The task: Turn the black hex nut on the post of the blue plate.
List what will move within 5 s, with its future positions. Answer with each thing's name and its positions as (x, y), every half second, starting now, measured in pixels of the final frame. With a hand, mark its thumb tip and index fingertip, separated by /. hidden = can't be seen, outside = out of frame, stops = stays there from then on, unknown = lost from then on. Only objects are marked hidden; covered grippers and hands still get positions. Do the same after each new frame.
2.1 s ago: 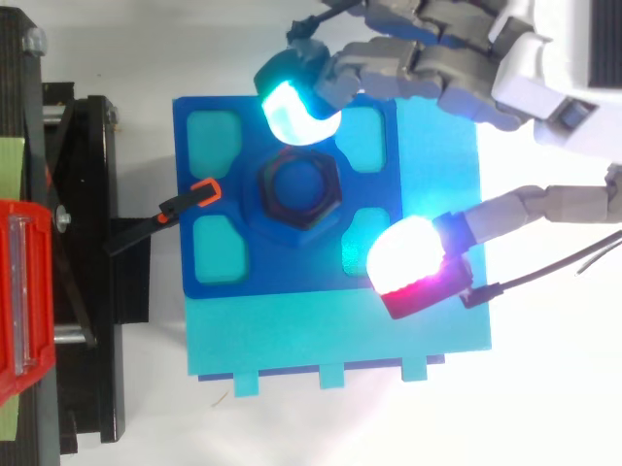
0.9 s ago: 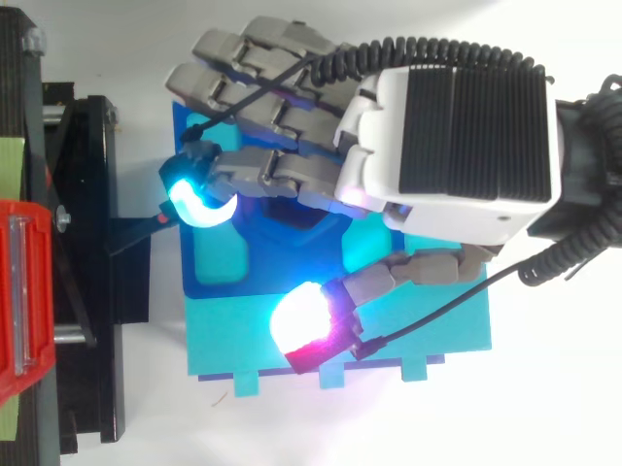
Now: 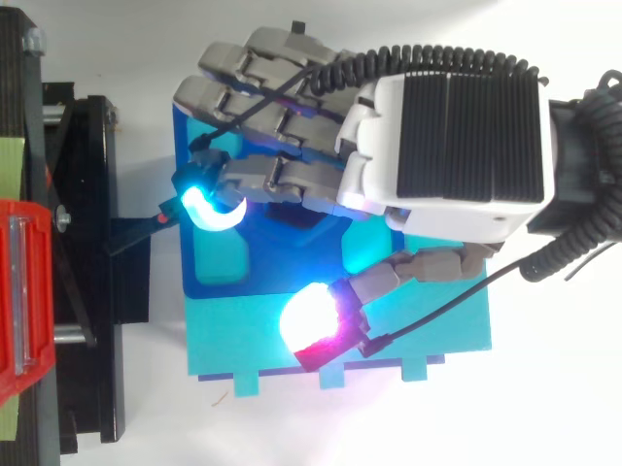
five-fingered robot hand: (298, 324)/(212, 212) (302, 308)/(219, 195) (307, 309)/(227, 201) (311, 307)/(233, 204) (314, 302)/(236, 202) (316, 278)/(240, 178) (319, 259)/(246, 158) (327, 251)/(254, 149) (345, 247)/(273, 142) (363, 244)/(292, 136) (381, 250)/(308, 138)

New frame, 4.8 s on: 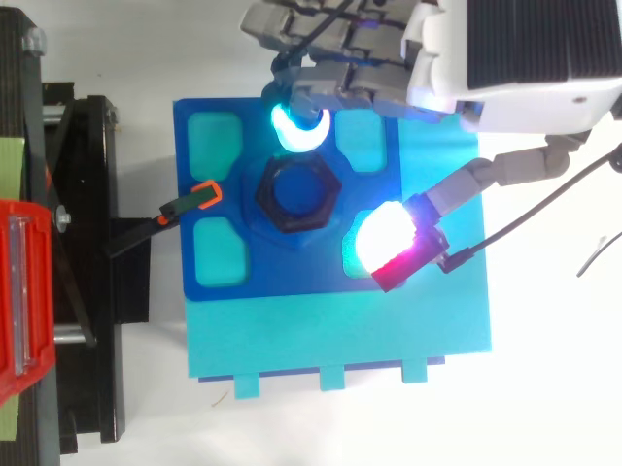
five-fingered robot hand: (374, 243)/(300, 133) (391, 260)/(319, 145) (410, 272)/(347, 161) (378, 288)/(302, 171) (346, 305)/(257, 180) (319, 317)/(214, 192) (321, 307)/(210, 200) (322, 306)/(218, 191) (327, 290)/(230, 178) (335, 271)/(241, 162) (344, 259)/(249, 151)

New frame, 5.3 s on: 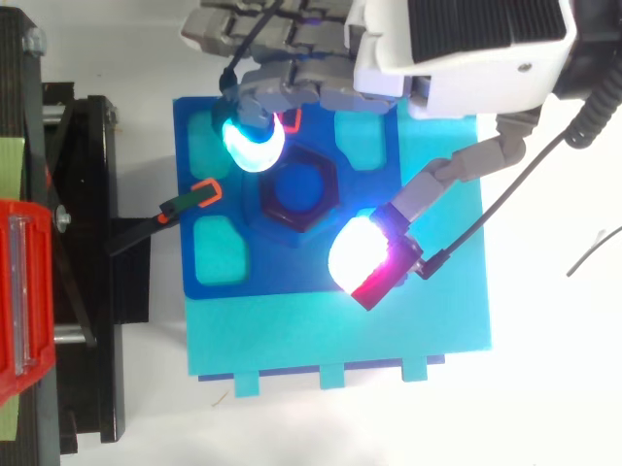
five-fingered robot hand: (348, 262)/(253, 151) (369, 258)/(263, 147) (392, 256)/(287, 139) (425, 258)/(331, 137) (458, 263)/(364, 136) (482, 268)/(354, 112) (429, 283)/(299, 131) (366, 296)/(244, 157) (336, 297)/(223, 168) (321, 294)/(212, 172) (323, 287)/(218, 174)

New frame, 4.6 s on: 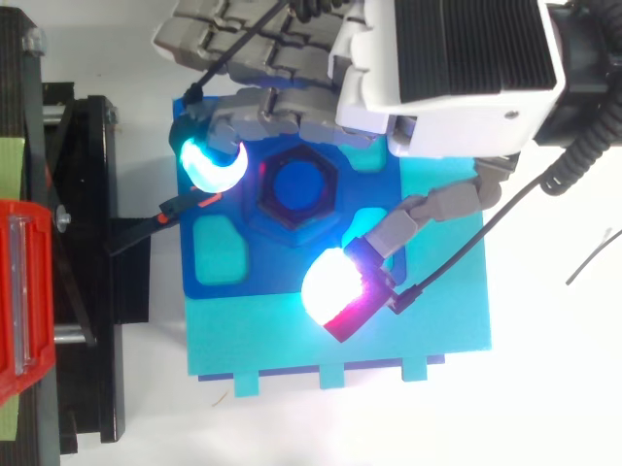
five-fingered robot hand: (323, 293)/(214, 172) (324, 285)/(219, 175) (324, 271)/(223, 172) (324, 256)/(226, 169) (325, 245)/(231, 164) (324, 253)/(234, 160) (324, 262)/(237, 155) (328, 259)/(242, 151) (342, 258)/(251, 149) (367, 258)/(273, 142) (402, 272)/(312, 149)

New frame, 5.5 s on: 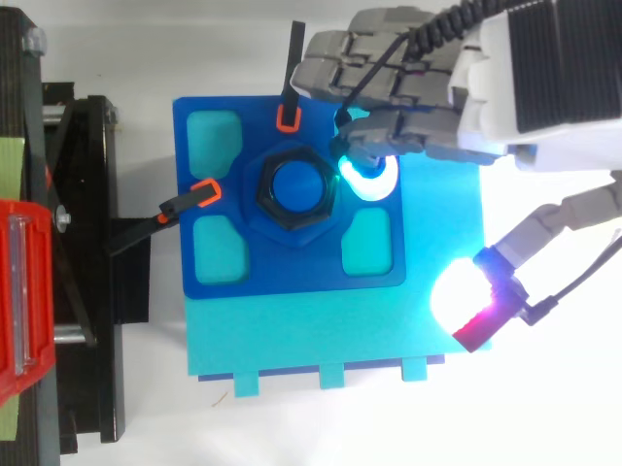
five-fingered robot hand: (452, 303)/(369, 181) (419, 319)/(315, 185) (378, 329)/(254, 198) (328, 316)/(194, 228) (318, 310)/(190, 228) (319, 302)/(203, 210) (325, 295)/(212, 205) (327, 294)/(224, 202) (329, 287)/(229, 193) (331, 279)/(234, 183) (335, 269)/(238, 175)

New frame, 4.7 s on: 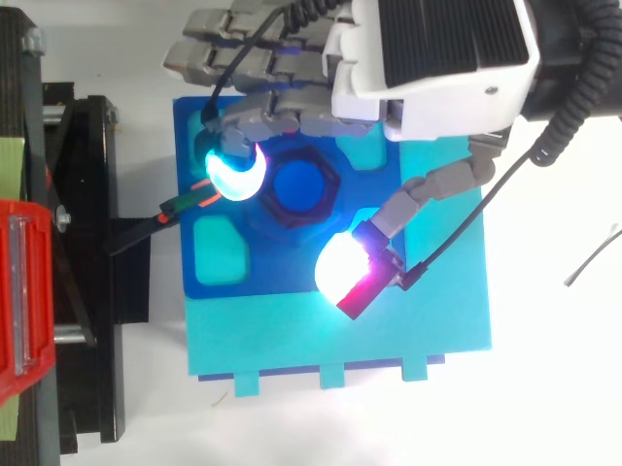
five-fingered robot hand: (333, 275)/(236, 180) (336, 266)/(239, 172) (344, 250)/(244, 159) (358, 240)/(255, 150) (376, 235)/(271, 144) (394, 234)/(293, 136) (415, 239)/(317, 139) (432, 245)/(337, 142) (444, 252)/(349, 146) (431, 262)/(336, 152) (382, 277)/(287, 163)

